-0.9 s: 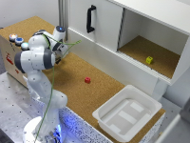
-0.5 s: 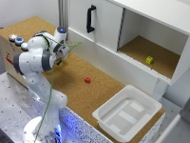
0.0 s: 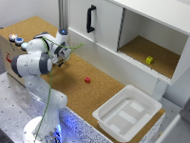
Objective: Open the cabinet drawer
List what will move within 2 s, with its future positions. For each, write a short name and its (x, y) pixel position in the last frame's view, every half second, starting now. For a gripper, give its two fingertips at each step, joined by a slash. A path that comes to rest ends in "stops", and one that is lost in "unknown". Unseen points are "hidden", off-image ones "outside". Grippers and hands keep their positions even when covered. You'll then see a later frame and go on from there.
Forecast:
wooden drawer with black handle: (35, 53) (38, 56) (40, 57) (42, 59) (45, 61)
gripper: (60, 57)/(58, 55) (63, 59)/(61, 57) (65, 60)/(64, 58) (68, 62)/(66, 60) (71, 64)/(69, 62)

